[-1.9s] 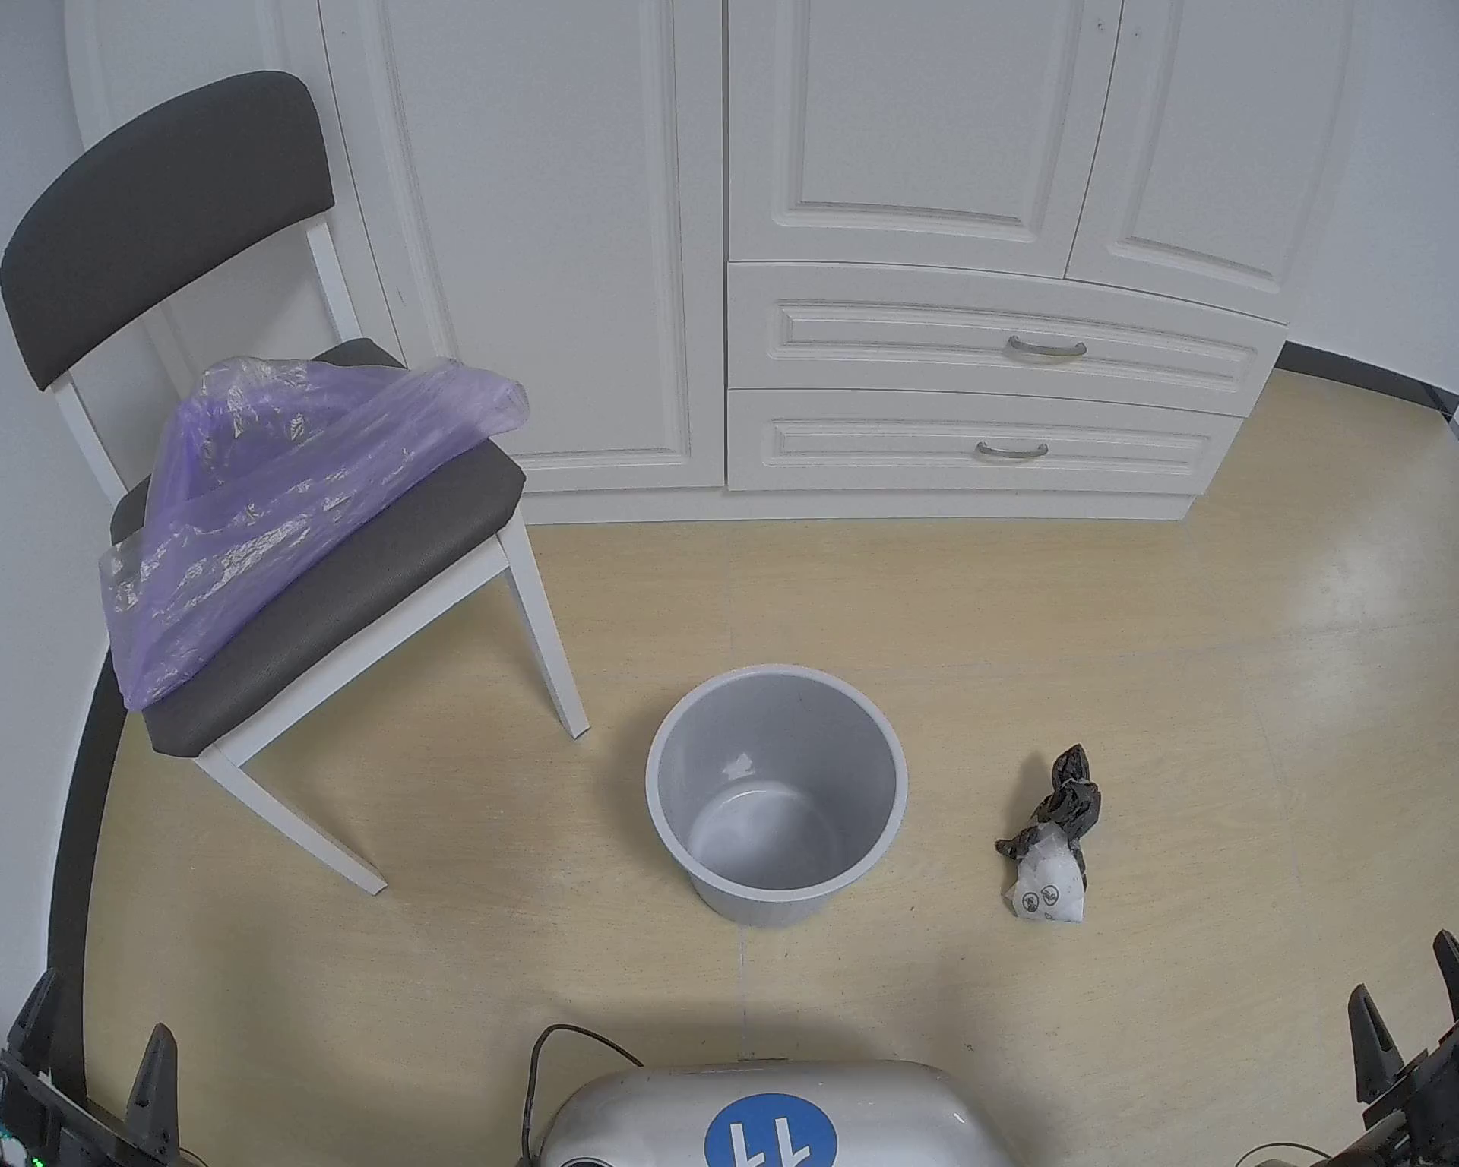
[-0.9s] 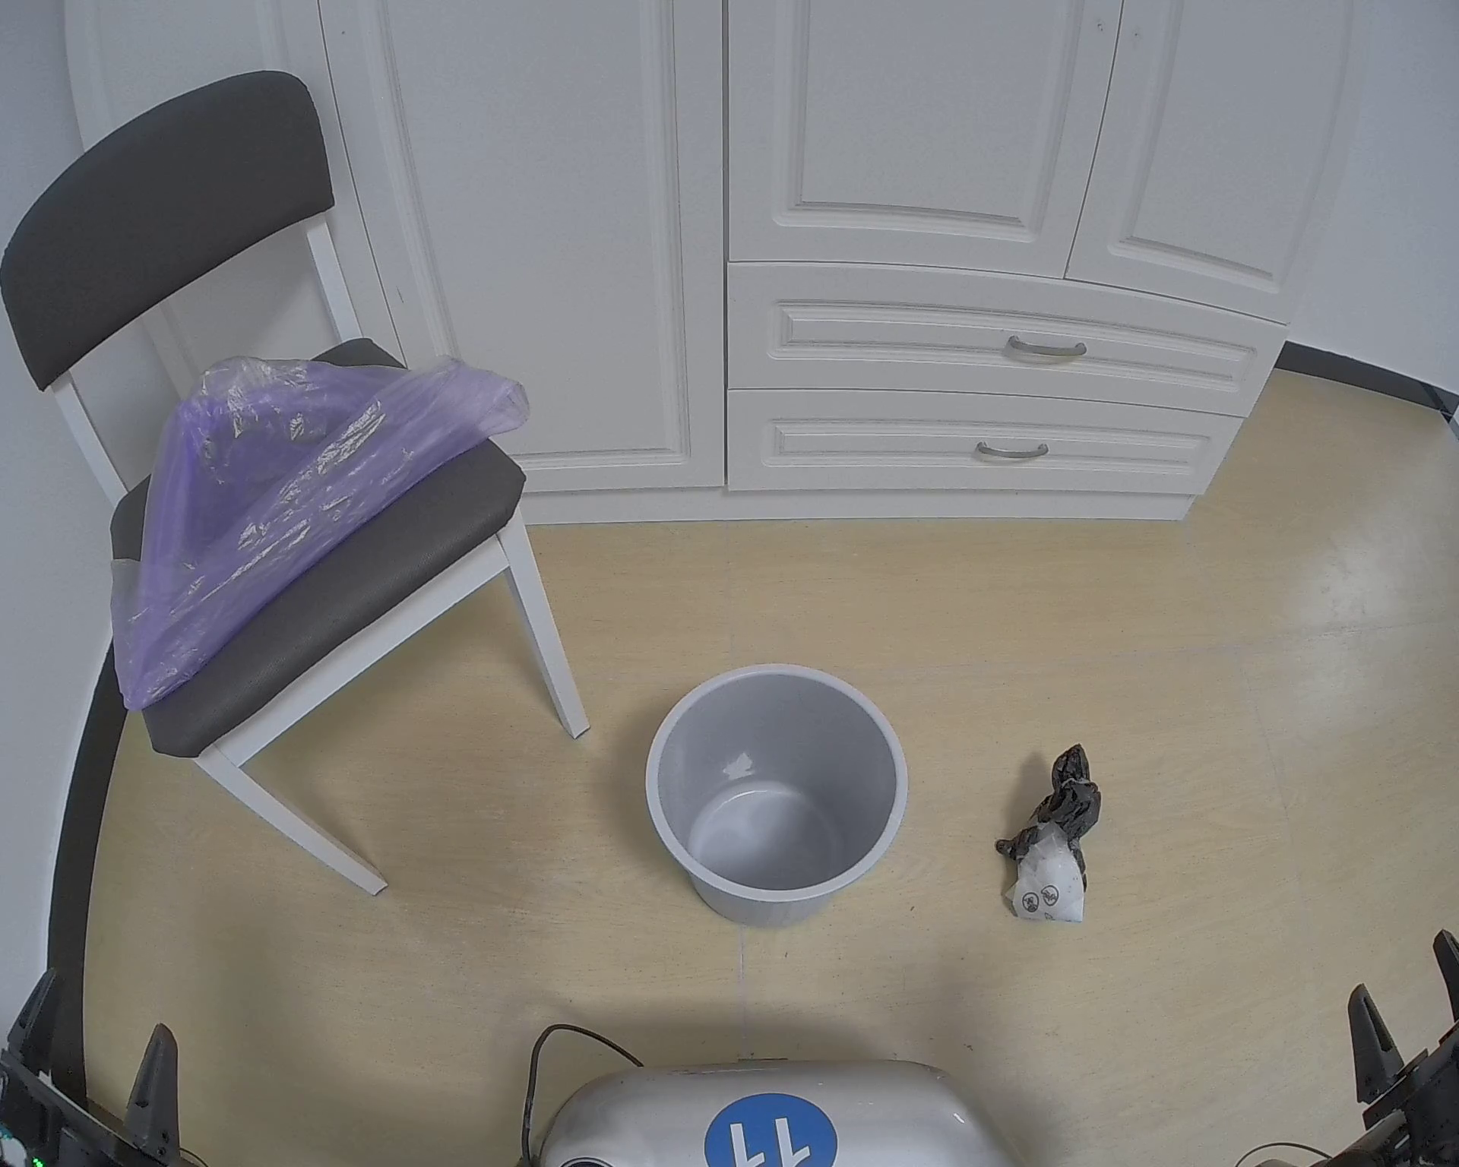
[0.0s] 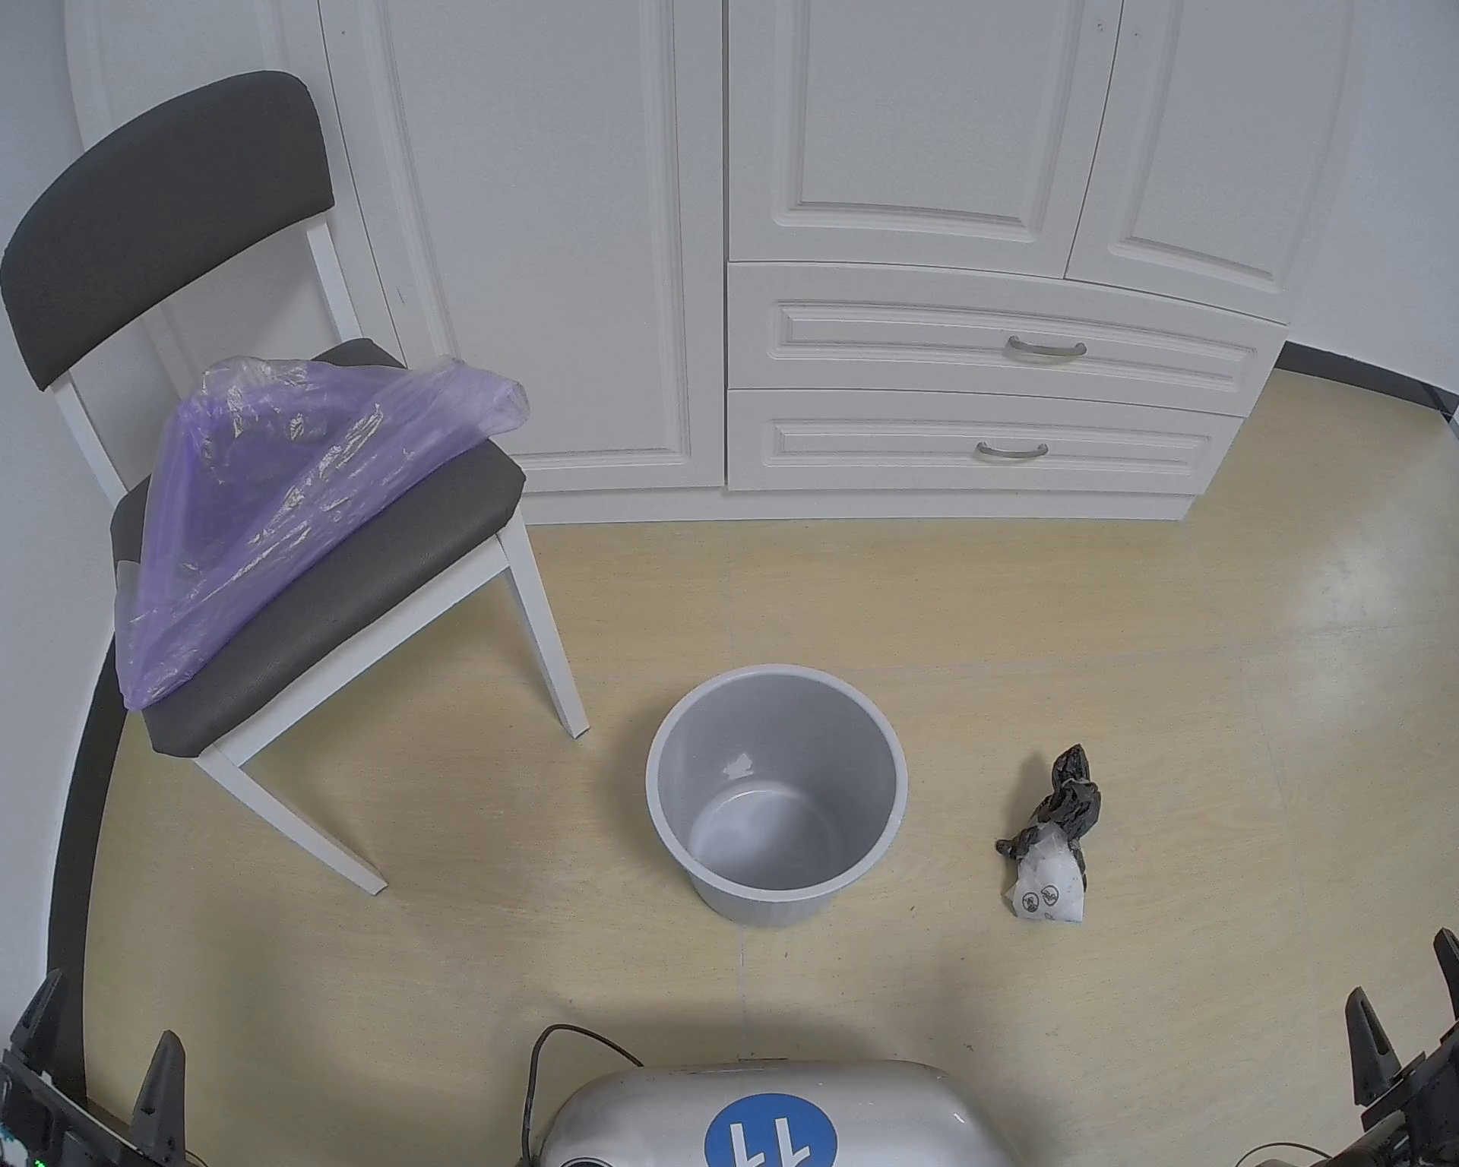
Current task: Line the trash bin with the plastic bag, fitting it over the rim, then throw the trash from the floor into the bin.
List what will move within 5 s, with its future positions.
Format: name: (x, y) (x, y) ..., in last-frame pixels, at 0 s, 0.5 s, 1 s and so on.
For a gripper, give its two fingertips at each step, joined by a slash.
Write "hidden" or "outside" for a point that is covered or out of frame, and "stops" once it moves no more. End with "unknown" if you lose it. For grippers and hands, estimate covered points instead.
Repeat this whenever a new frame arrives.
robot's left gripper: (68, 981)/(175, 1039) (67, 980)/(175, 1039) (64, 980)/(170, 1035) (30, 951)/(122, 997) outside/(63, 950) (21, 832)/(114, 896) (32, 724)/(133, 746) (22, 702)/(117, 726) (62, 723)/(157, 767) (89, 681)/(174, 686) (95, 622)/(164, 588)
robot's right gripper: (1357, 994)/(1439, 938) (1356, 995)/(1438, 938) (1366, 985)/(1448, 924) (1415, 949)/outside (1416, 856)/outside (1361, 749)/(1441, 688) (1326, 715)/(1404, 673) (1297, 669)/(1362, 654) (1269, 674)/(1336, 667) (1259, 659)/(1326, 662) (1260, 649)/(1326, 653)

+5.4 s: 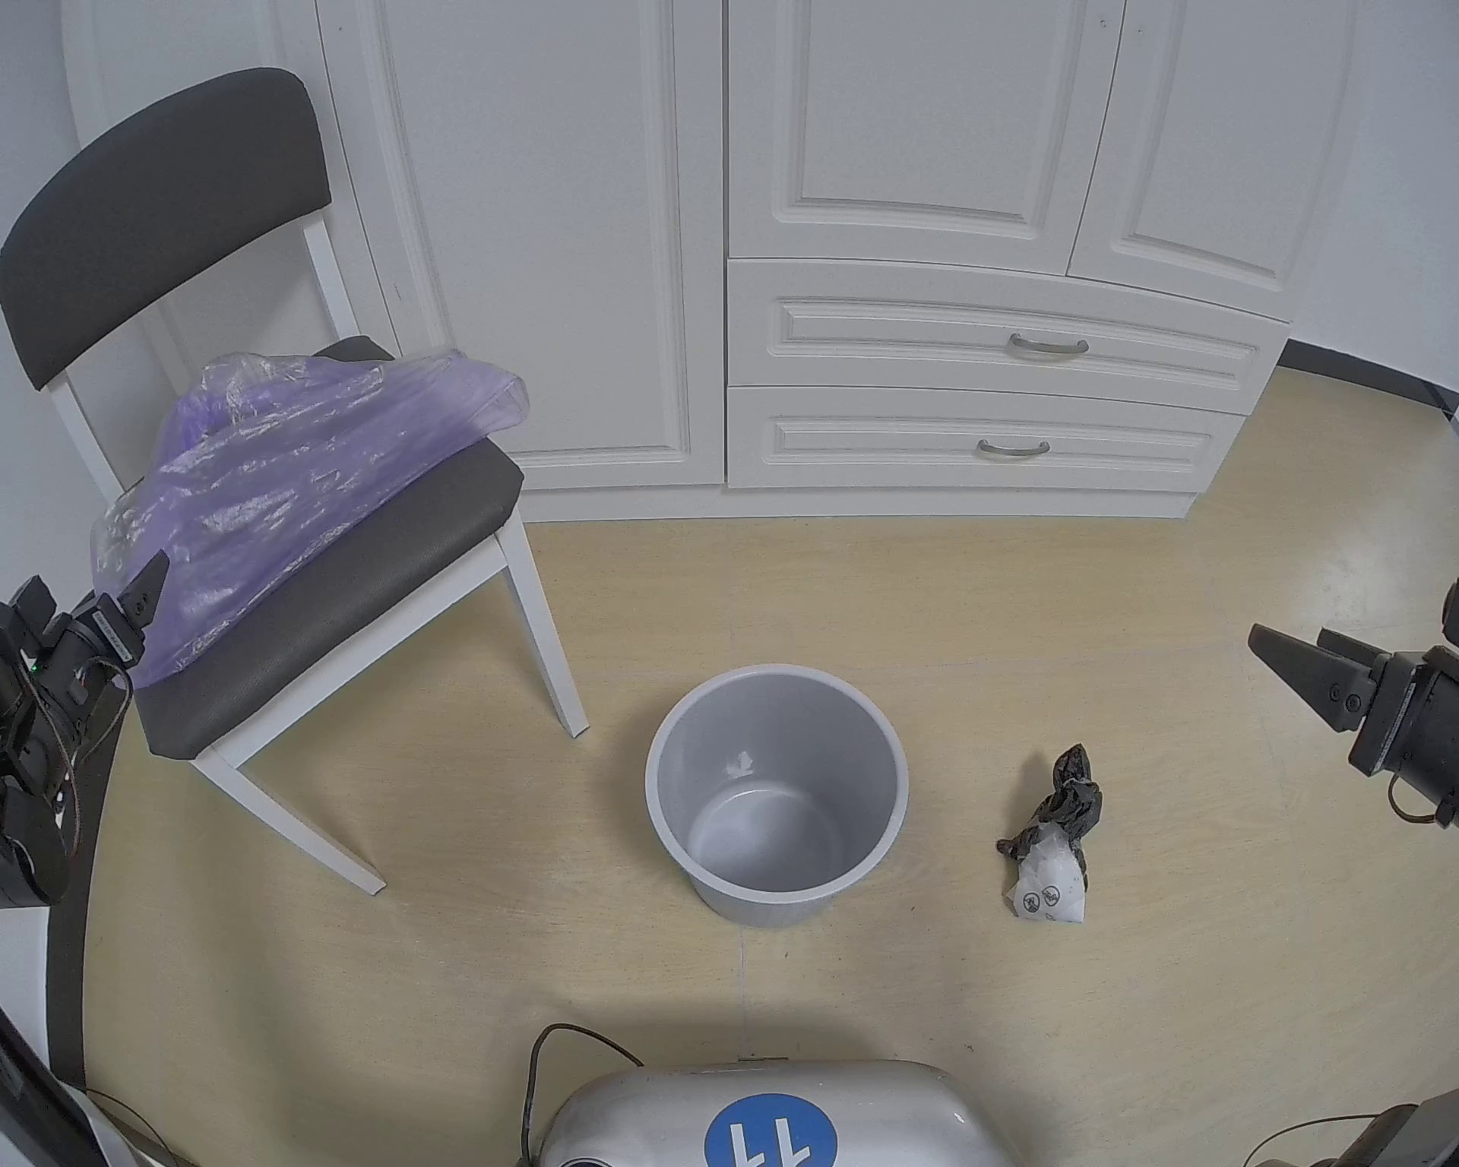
robot's left gripper: (96, 603)/(162, 564) (131, 635)/(220, 644) (216, 494)/(329, 541) (268, 468)/(373, 541) (262, 471)/(353, 546) (207, 481)/(290, 551) (166, 485)/(255, 556) (128, 463)/(216, 523) (147, 495)/(233, 559) (173, 515)/(259, 584) (179, 477)/(265, 540)
robot's right gripper: (1258, 635)/(1322, 638) (1264, 630)/(1326, 633) (1269, 626)/(1330, 630) (1272, 625)/(1333, 628) (1271, 629)/(1333, 632) (1270, 632)/(1332, 635) (1274, 627)/(1335, 631) (1287, 617)/(1346, 622) (1300, 609)/(1355, 614) stops

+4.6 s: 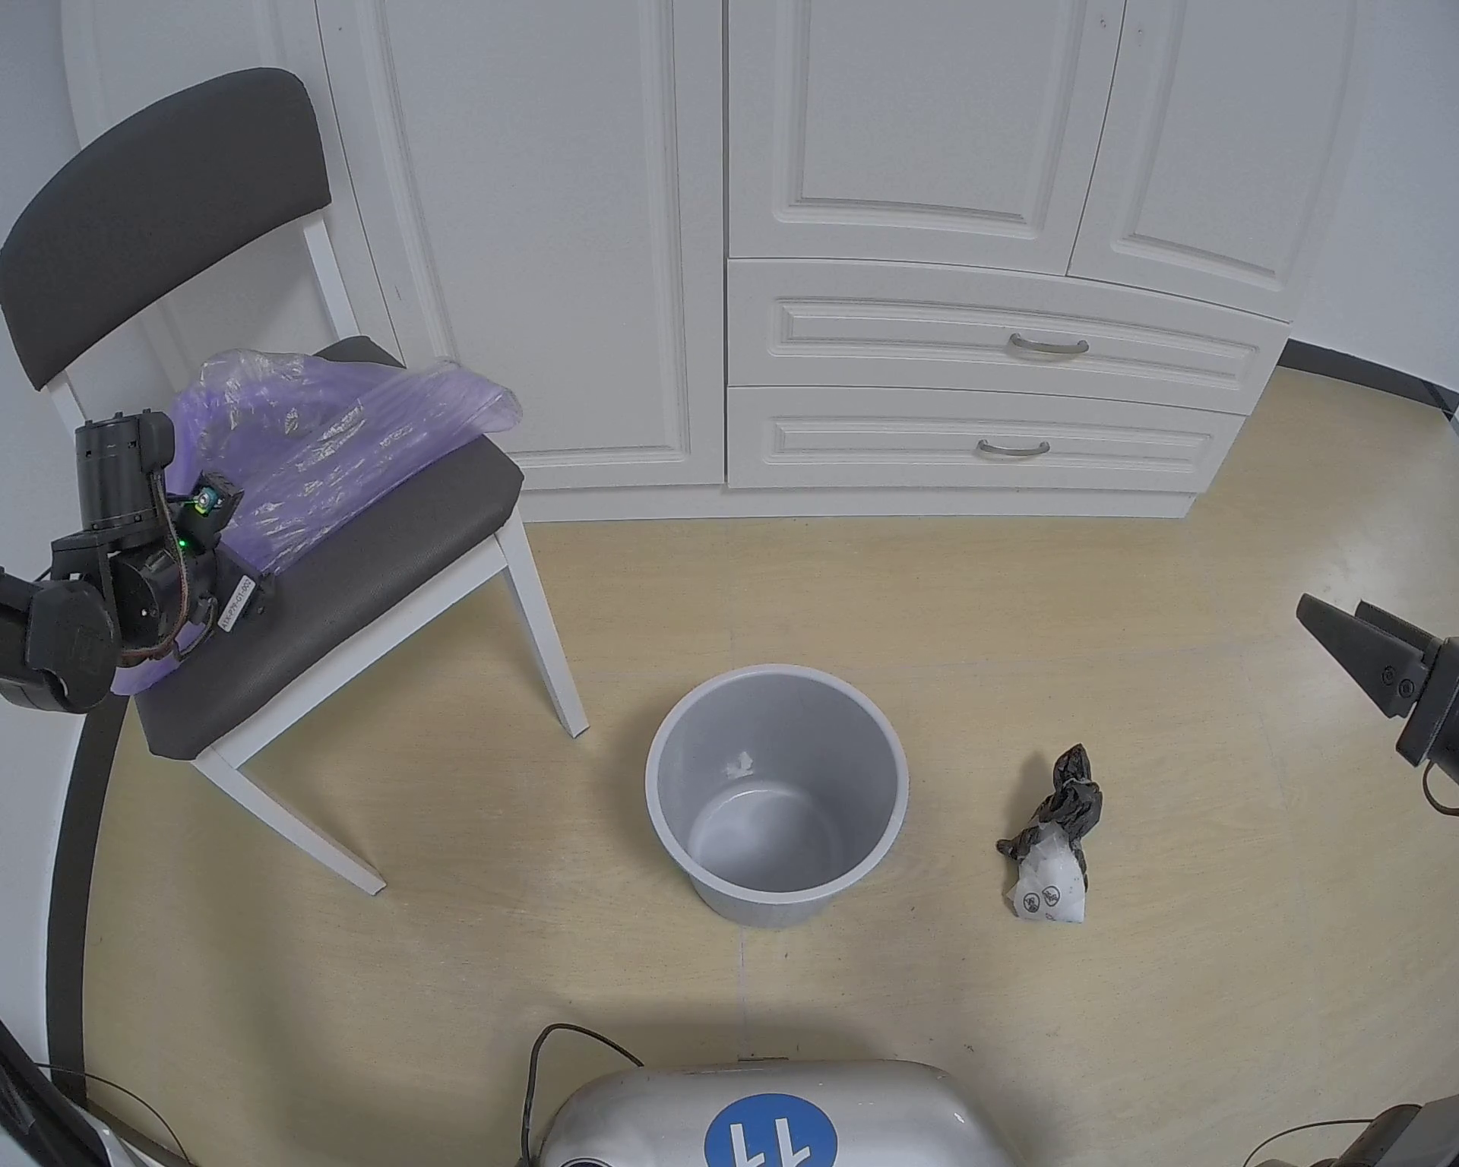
purple plastic bag: (278, 483) (278, 483) (280, 481) (280, 481) (493, 539) (739, 562) (985, 570) (985, 656) (953, 675) (962, 725) (935, 791)
robot's left gripper: (178, 512)/(264, 580) (178, 469)/(264, 531) (191, 464)/(262, 513) (234, 499)/(239, 502) (436, 463)/(443, 464) (692, 318)/(702, 314) (736, 325)/(747, 318) (804, 376)/(817, 370) (797, 381)/(810, 375) (758, 468)/(770, 464) (597, 697)/(607, 700)
robot's right gripper: (1307, 605)/(1361, 611) (1307, 604)/(1361, 609) (1309, 601)/(1363, 607) (1308, 604)/(1361, 610) (1268, 644)/(1324, 636) (1180, 748)/(1247, 712) (1110, 704)/(1187, 725) (1091, 686)/(1169, 720) (1111, 725)/(1116, 726) (1123, 732)/(1127, 733) (1171, 710)/(1176, 708)

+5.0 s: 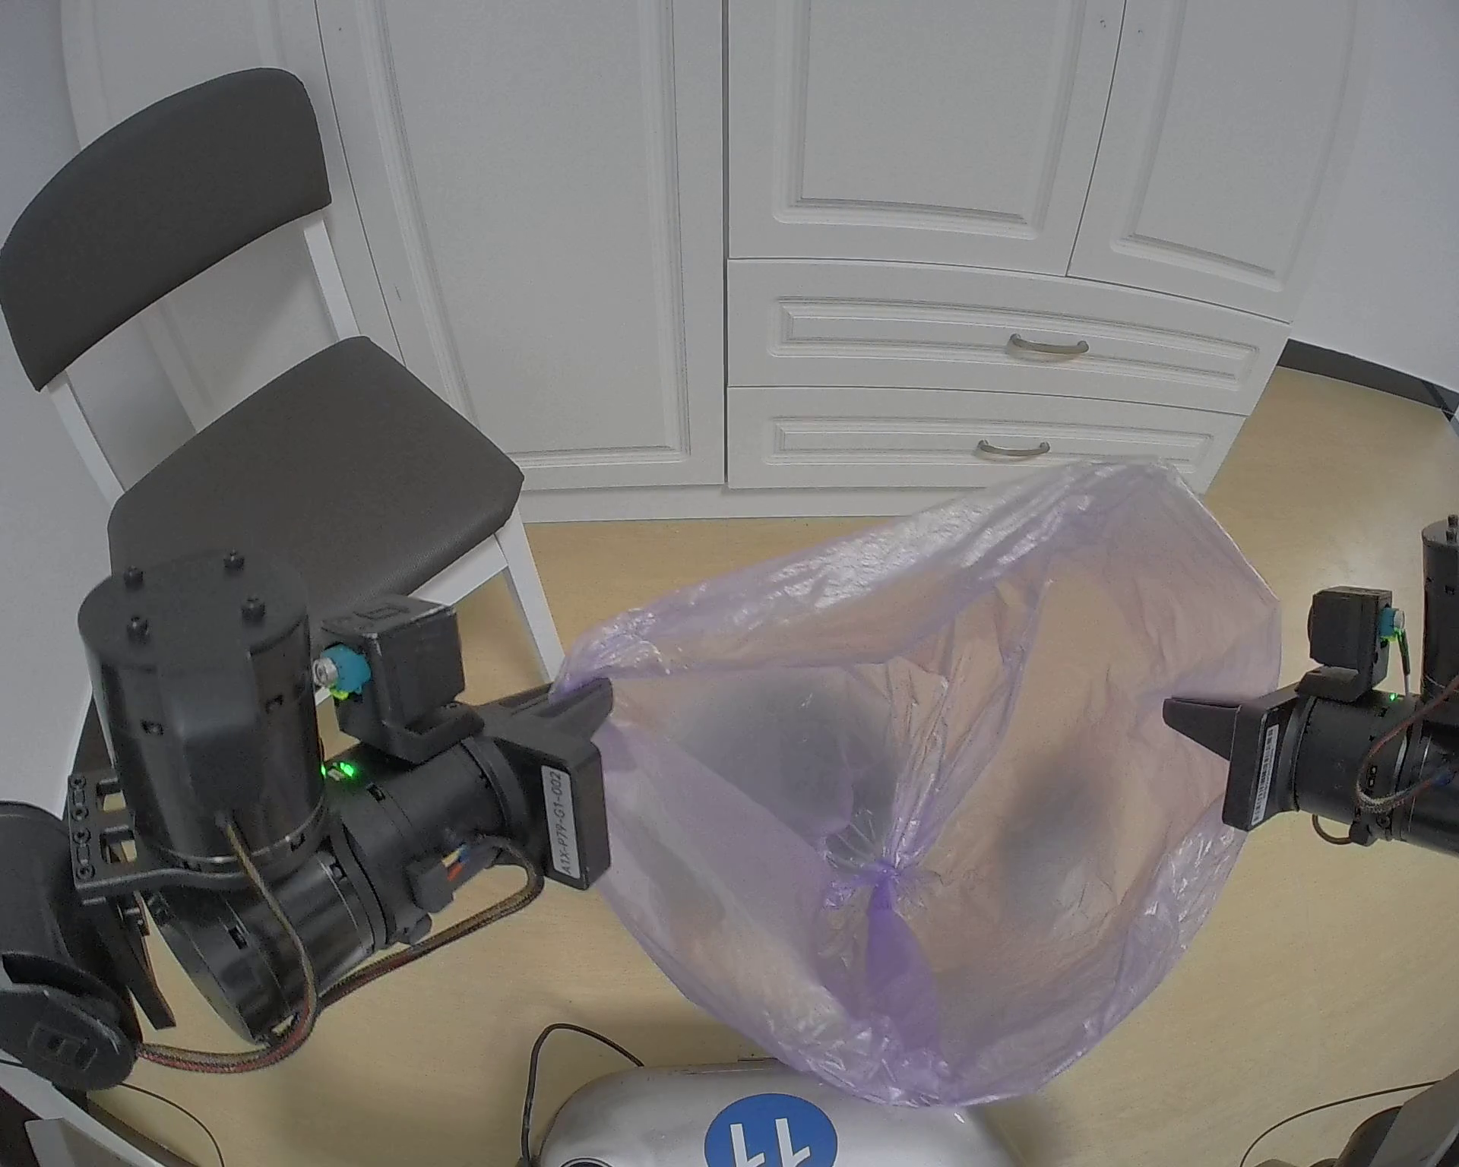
purple plastic bag: (935, 791) (887, 757) (840, 723) (801, 695) (793, 694) (795, 700) (819, 719) (855, 739) (867, 765) (856, 775) (830, 771)
robot's left gripper: (597, 697)/(607, 700) (543, 688)/(553, 690) (524, 638)/(532, 638) (500, 650)/(507, 650) (470, 656)/(477, 656) (450, 659)/(457, 660) (447, 666)/(454, 666) (584, 641)/(592, 641) (745, 688)/(755, 689) (736, 667)/(744, 668) (671, 631)/(680, 632)
robot's right gripper: (1171, 710)/(1176, 708) (1158, 738)/(1163, 733) (1087, 652)/(1093, 652) (1094, 684)/(1100, 683) (1109, 713)/(1115, 711) (1141, 729)/(1147, 727) (1163, 735)/(1169, 733) (1085, 681)/(1091, 679) (970, 741)/(975, 737) (893, 720)/(899, 716) (841, 708)/(847, 706)

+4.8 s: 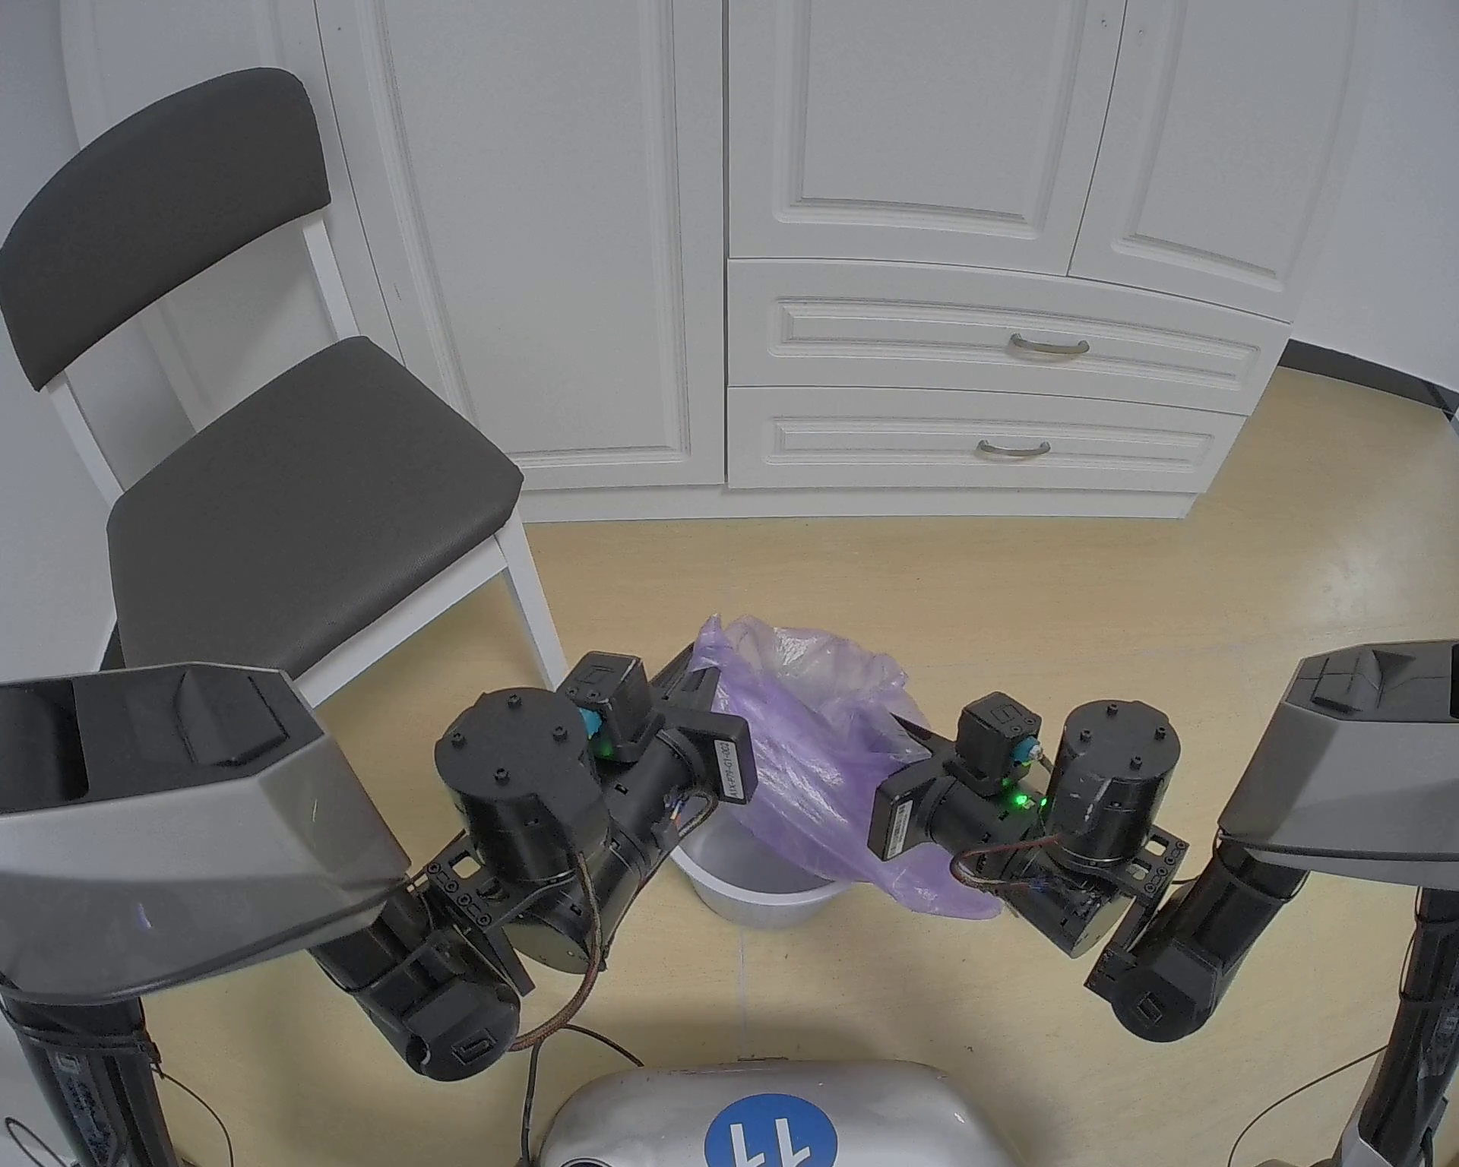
purple plastic bag: (834, 766) (824, 778) (813, 790) (797, 786) (777, 769) (771, 764) (769, 762) (765, 758) (764, 775) (784, 774) (805, 775)
robot's left gripper: (705, 655)/(713, 656) (653, 625)/(660, 625) (699, 705)/(705, 705) (668, 734)/(674, 734) (588, 689)/(593, 688) (607, 662)/(612, 661) (605, 700)/(610, 699) (580, 671)/(585, 670) (592, 696)/(597, 695) (578, 728)/(583, 727) (554, 735)/(559, 735)
robot's right gripper: (862, 719)/(868, 716) (831, 707)/(837, 705) (857, 730)/(863, 728) (877, 750)/(882, 749) (934, 700)/(939, 700) (955, 655)/(960, 655) (914, 690)/(919, 691) (915, 648)/(920, 649) (891, 684)/(896, 685) (969, 721)/(974, 720) (1042, 759)/(1046, 757)

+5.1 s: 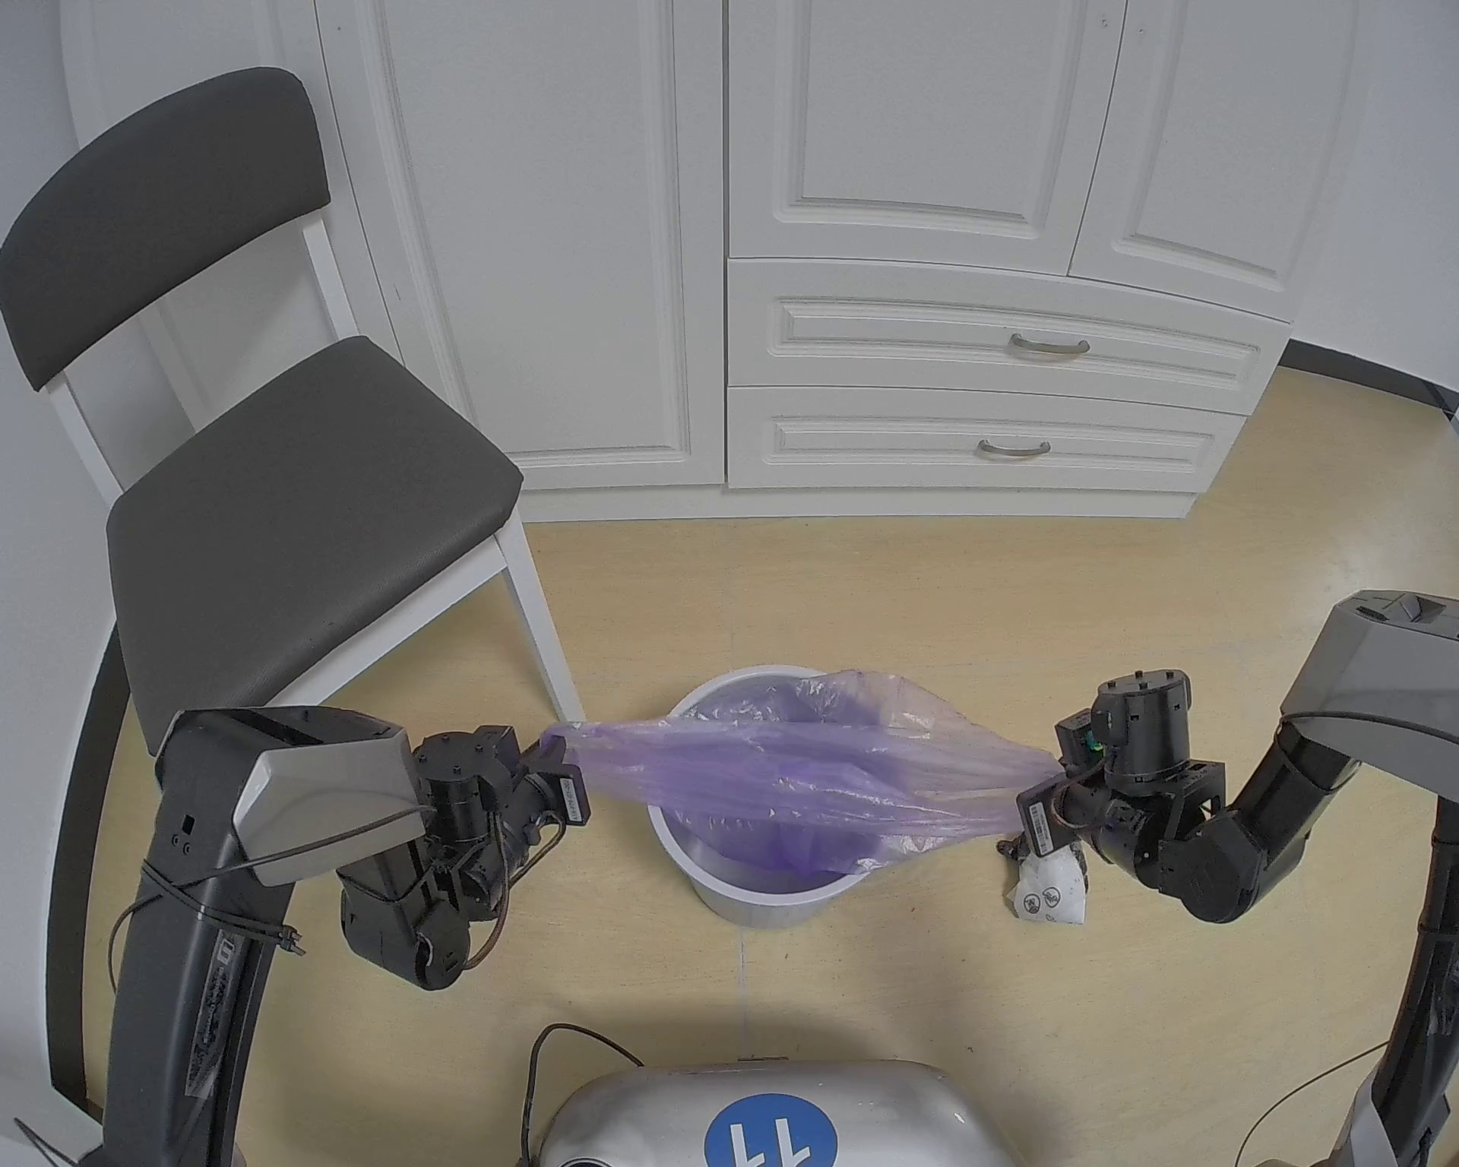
purple plastic bag: (809, 775) (779, 779) (749, 783) (729, 788) (750, 797) (771, 806) (771, 804) (757, 795) (758, 803) (759, 811) (758, 816)
robot's left gripper: (556, 744)/(561, 744) (565, 748)/(570, 748) (517, 699)/(523, 699) (520, 715)/(525, 715) (522, 729)/(528, 730) (566, 790)/(571, 790) (549, 770)/(554, 770) (544, 773)/(549, 773) (559, 809)/(564, 809) (551, 781)/(556, 782) (548, 776)/(553, 776)
robot's right gripper: (1047, 773)/(1052, 770) (1003, 751)/(1008, 749) (870, 709)/(874, 710) (887, 740)/(892, 741) (986, 779)/(991, 778) (1015, 835)/(1020, 833) (966, 768)/(970, 767) (963, 809)/(967, 807) (974, 850)/(979, 848) (947, 846)/(951, 844) (942, 837)/(965, 830)

